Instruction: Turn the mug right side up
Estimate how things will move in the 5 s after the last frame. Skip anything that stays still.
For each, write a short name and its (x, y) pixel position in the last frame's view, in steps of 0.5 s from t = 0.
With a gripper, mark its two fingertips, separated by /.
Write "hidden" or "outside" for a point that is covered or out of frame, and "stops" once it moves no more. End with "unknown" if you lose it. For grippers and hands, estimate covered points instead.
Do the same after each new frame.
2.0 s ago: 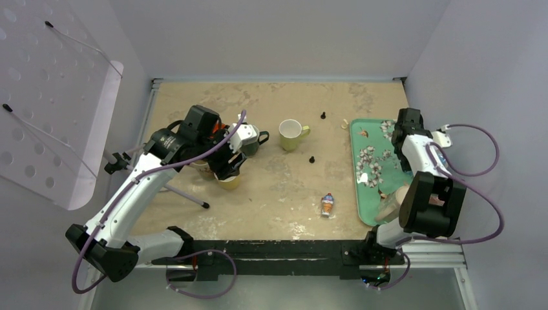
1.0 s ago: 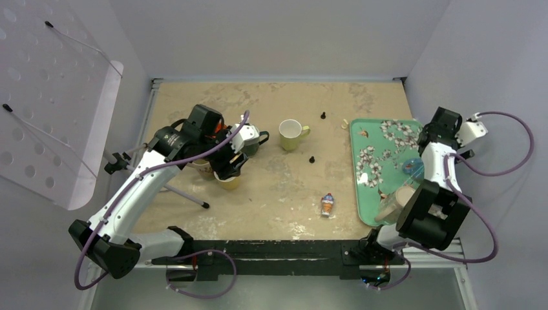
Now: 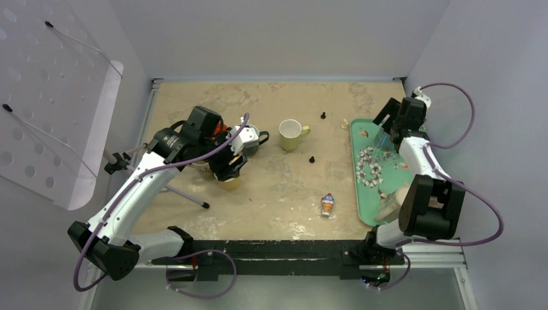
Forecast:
blue patterned mug: (386, 140) (390, 137) (391, 135) (393, 132) (394, 132) (395, 132) (394, 132) (393, 133) (375, 128) (329, 111) (276, 142)
robot's left gripper: (232, 158)/(239, 175) (232, 160)/(239, 176) (232, 161)/(238, 178) (231, 162)/(238, 179) (231, 163)/(238, 179) (232, 163)/(238, 179) (232, 163)/(238, 179) (232, 163)/(238, 179) (231, 162)/(238, 178) (241, 147)/(246, 169) (247, 132)/(250, 160)
robot's right gripper: (379, 119)/(398, 130) (403, 123)/(420, 140) (405, 128)/(406, 149) (408, 121)/(404, 141) (418, 121)/(415, 144) (417, 123)/(415, 144) (411, 126)/(410, 144) (410, 129)/(409, 134) (387, 107)/(390, 110) (343, 88)/(347, 86) (280, 139)/(281, 133)

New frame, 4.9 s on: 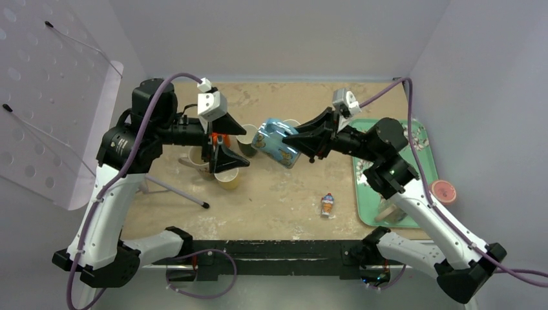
blue patterned mug: (277, 142) (266, 145) (263, 144) (256, 170) stops
pink mug: (441, 193) (441, 193) (441, 193) (441, 193) (441, 193) (441, 193) (441, 193) hidden (412, 166) (379, 139) (378, 139)
robot's left gripper: (247, 133)/(250, 161) (256, 140)/(259, 157) (256, 154)/(256, 156) (244, 181)/(245, 184) (254, 172)/(255, 174) (256, 166)/(258, 174) (255, 157)/(258, 171) (255, 161)/(258, 176) (255, 162)/(258, 176) (256, 163)/(259, 178) (255, 166)/(257, 181)
robot's right gripper: (284, 137)/(285, 131) (269, 137)/(269, 132) (264, 133)/(271, 114) (355, 101)/(379, 112) (400, 127)/(419, 148) (425, 151)/(437, 176) (442, 176)/(444, 204) (444, 178)/(447, 204) (416, 148)/(429, 169) (396, 132)/(417, 148) (403, 120)/(411, 138)

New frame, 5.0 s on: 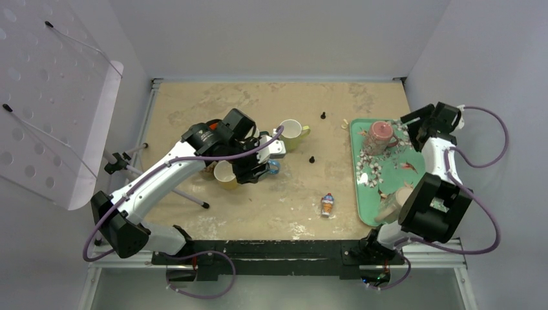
pink mug: (378, 139) (378, 139) (379, 139) (377, 139) (359, 140) (325, 138) (285, 153) (278, 154) (262, 170) (230, 208) (227, 203)
robot's left gripper: (255, 166)/(257, 181) (253, 166)/(256, 181) (253, 166)/(256, 180) (252, 166)/(255, 179) (251, 168)/(254, 182) (244, 145)/(248, 172) (261, 134)/(263, 159) (271, 151)/(269, 156) (253, 164)/(253, 165) (229, 208)/(229, 208) (228, 208)/(228, 209)
robot's right gripper: (403, 120)/(411, 138) (398, 127)/(397, 145) (391, 129)/(390, 140) (390, 122)/(390, 123) (360, 113)/(361, 114) (306, 133)/(306, 133) (271, 158)/(271, 157) (268, 162)/(269, 160) (277, 142)/(292, 118) (325, 103)/(352, 106) (372, 120)/(395, 136)

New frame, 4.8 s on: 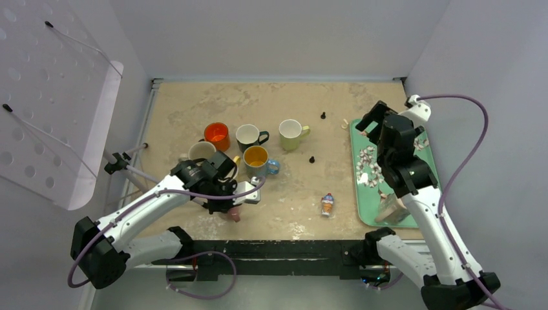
tall cream printed mug: (396, 205) (396, 205) (394, 205) (383, 180) (374, 161) (373, 162) (374, 163) (375, 160) hidden hidden (373, 107)
robot's left gripper: (227, 210)/(227, 210) (228, 199)/(228, 214) (231, 187)/(231, 205) (228, 187)/(229, 206) (229, 187)/(229, 206) (229, 186)/(230, 205) (230, 186)/(230, 206) (230, 186)/(231, 205) (231, 185)/(231, 204) (232, 183)/(234, 203) (262, 140)/(268, 160)
robot's right gripper: (365, 115)/(390, 130) (392, 136)/(410, 158) (424, 178)/(423, 206) (396, 157)/(402, 179) (377, 136)/(396, 152) (376, 142)/(400, 156) (365, 170)/(386, 181) (367, 165)/(380, 172) (380, 164)/(383, 166) (380, 152)/(384, 154) (348, 129)/(351, 129)

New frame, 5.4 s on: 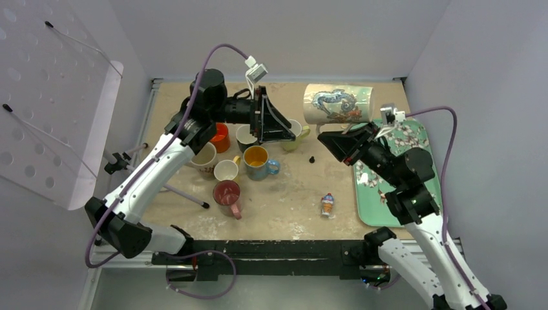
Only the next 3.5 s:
tall cream printed mug: (338, 104) (308, 106) (275, 115) (264, 172) (263, 197) stops
robot's left gripper: (291, 125)/(295, 136) (293, 122)/(293, 123) (274, 121)/(276, 123) (268, 189)/(268, 192) (269, 207)/(268, 209) (267, 180)/(267, 199) (178, 122)/(206, 134) (180, 145)/(206, 154)
robot's right gripper: (320, 135)/(322, 133) (293, 139)/(294, 137) (315, 120)/(335, 121) (356, 126)/(380, 138) (356, 131)/(379, 142) (353, 130)/(377, 140) (357, 127)/(381, 138) (361, 129)/(384, 138)

